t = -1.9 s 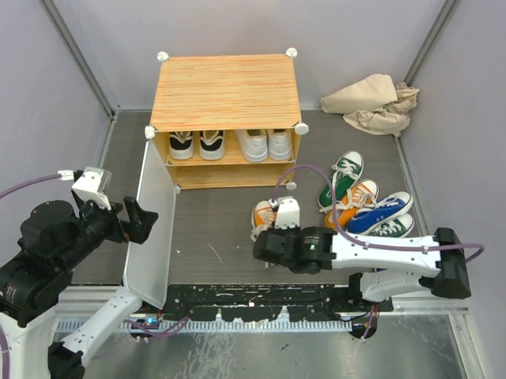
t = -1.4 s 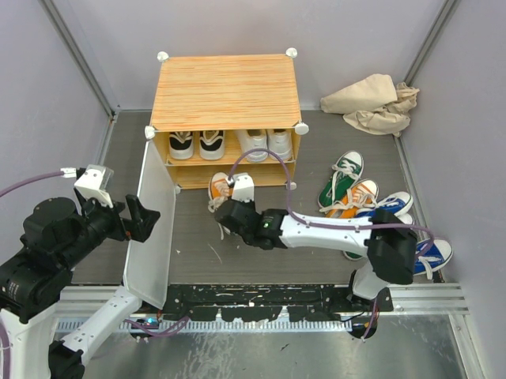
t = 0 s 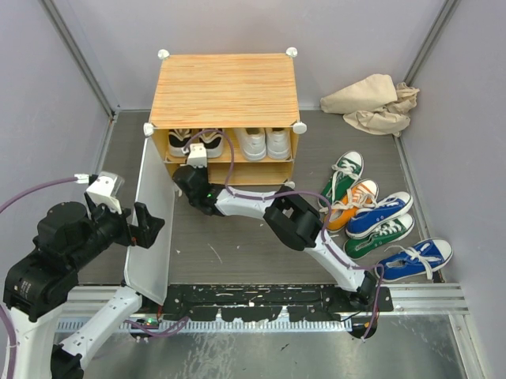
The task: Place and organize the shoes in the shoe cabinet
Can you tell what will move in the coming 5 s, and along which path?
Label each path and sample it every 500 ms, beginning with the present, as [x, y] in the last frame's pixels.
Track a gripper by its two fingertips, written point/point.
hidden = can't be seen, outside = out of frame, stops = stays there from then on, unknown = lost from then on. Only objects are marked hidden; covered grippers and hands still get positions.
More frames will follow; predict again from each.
right gripper: [180, 167]/[191, 165] [181, 166]/[192, 164] [184, 167]/[195, 165] [186, 169]/[197, 166] [187, 169]/[198, 166] [188, 172]/[198, 169] [187, 176]/[195, 172] [186, 178]/[195, 174] [196, 186]/[222, 179] [256, 193]/[282, 184] [309, 207]/[329, 193]

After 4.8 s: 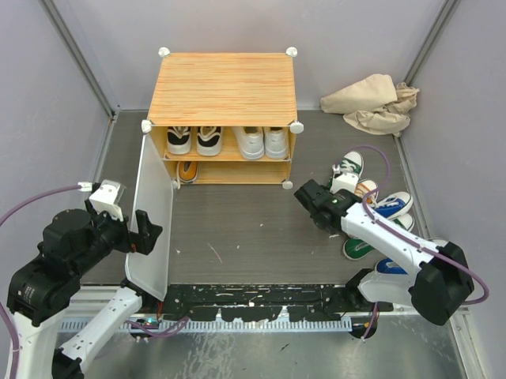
orange sneaker: [351, 205] [352, 204] [348, 203] [318, 203] [256, 206] [228, 197] [224, 179] [222, 167] hidden hidden hidden
left gripper: [138, 211]/[162, 228] [138, 211]/[162, 228] [138, 212]/[162, 229] [134, 216]/[161, 232] [126, 222]/[157, 235] [125, 221]/[156, 235] [126, 219]/[156, 234] [128, 218]/[157, 234] [130, 218]/[158, 234] stops
right gripper: [304, 203]/[327, 189] [316, 214]/[334, 200] [324, 223]/[338, 211] [304, 225]/[319, 219] [247, 227]/[261, 225] [222, 213]/[233, 208] [214, 188]/[227, 183] [208, 172]/[222, 167] [202, 170]/[221, 163] [196, 168]/[219, 158] [208, 177]/[236, 163]

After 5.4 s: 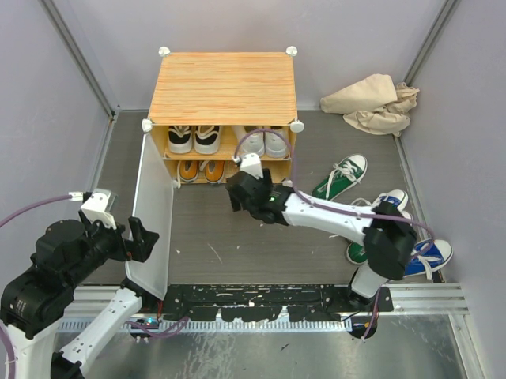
green sneaker: [340, 179] [340, 179] [340, 179] [332, 189] [312, 214] [278, 232] [270, 215] [270, 190] [266, 178] hidden hidden
white cabinet door: [150, 221] [152, 221] [154, 220] [156, 220] [157, 220] [157, 220] [158, 220] [161, 219] [161, 216] stops
left gripper: [132, 217]/[159, 235] [133, 217]/[159, 235] [133, 217]/[160, 235] [133, 218]/[160, 235] [133, 219]/[160, 236] [130, 222]/[160, 239] [134, 222]/[163, 239] [140, 220]/[167, 239] [144, 214]/[170, 234] [148, 210]/[172, 230] [147, 208]/[172, 229]
right gripper: [232, 193]/[266, 174] [268, 197]/[298, 182] [296, 196]/[317, 187] [309, 207]/[325, 202] [304, 233]/[318, 233] [272, 253]/[286, 252] [266, 235]/[280, 233] [265, 208]/[278, 205] [259, 189]/[274, 185] [258, 172]/[276, 167] [250, 168]/[281, 156]

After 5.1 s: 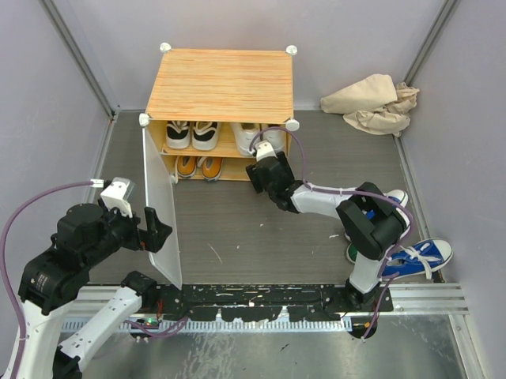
green sneaker: [379, 237] [379, 237] [379, 237] [379, 237] [379, 237] [379, 237] [379, 237] [379, 237] [381, 228] [366, 207] [327, 212]
blue sneaker: [376, 214] [376, 214] [376, 214] [376, 213] [372, 208] [361, 191] stops
left gripper: [147, 208]/[172, 229] [147, 208]/[172, 229] [145, 211]/[171, 230] [144, 213]/[170, 231] [143, 215]/[168, 232] [143, 215]/[168, 232] [143, 215]/[168, 232] [141, 218]/[167, 233] [138, 219]/[165, 234] [136, 219]/[163, 233] [133, 218]/[162, 232]
right gripper: [249, 167]/[281, 155] [269, 173]/[306, 161] [320, 208]/[362, 195] [341, 216]/[370, 210] [349, 213]/[364, 210] [351, 199]/[367, 198] [355, 210]/[380, 214] [361, 224]/[382, 228] [371, 221]/[387, 224] [361, 200]/[376, 203] [320, 207]/[335, 209]

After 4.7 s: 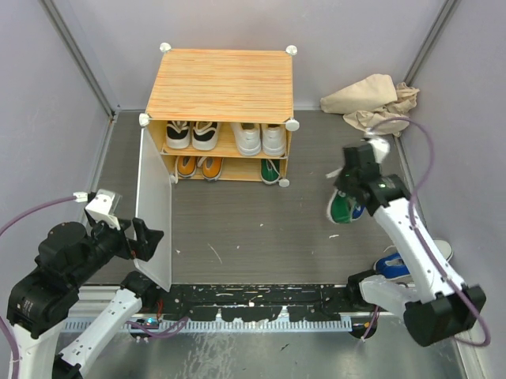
green sneaker: [348, 195] [312, 225] [257, 234] [251, 233] [246, 232] [245, 224] [246, 200] [246, 183] [244, 171] stops
left gripper: [135, 219]/[163, 233] [132, 217]/[162, 231] [134, 213]/[163, 228] [137, 211]/[165, 227] stops
right gripper: [342, 188]/[357, 191] [303, 220]/[319, 222] [241, 240]/[256, 231] [243, 248]/[258, 241] [246, 254]/[261, 251] [250, 246]/[263, 243] [249, 220]/[262, 217] [247, 198]/[261, 194] [242, 179]/[257, 176] [240, 179]/[260, 176] [241, 183]/[256, 178]

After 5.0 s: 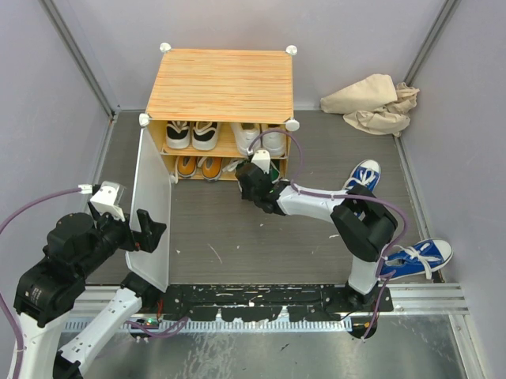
white cabinet door: [149, 212] [149, 212] [149, 212] [151, 212] [160, 211] [175, 207] [187, 201] [194, 198] [195, 197] [205, 189] [219, 168]
left gripper: [140, 210]/[166, 226] [140, 209]/[166, 226] [140, 209]/[165, 225] [140, 206]/[167, 223] [140, 193]/[175, 211] [154, 162]/[197, 181] [179, 121]/[222, 141] [193, 124]/[215, 133] [161, 185]/[186, 193] [184, 175]/[212, 195] [208, 147]/[232, 167]
right gripper: [241, 183]/[255, 178] [236, 178]/[251, 173] [232, 172]/[247, 167] [234, 174]/[251, 169] [259, 198]/[283, 193] [303, 213]/[325, 218] [310, 220]/[331, 226] [308, 223]/[329, 229] [296, 221]/[318, 222] [294, 215]/[316, 218] [285, 212]/[305, 213]

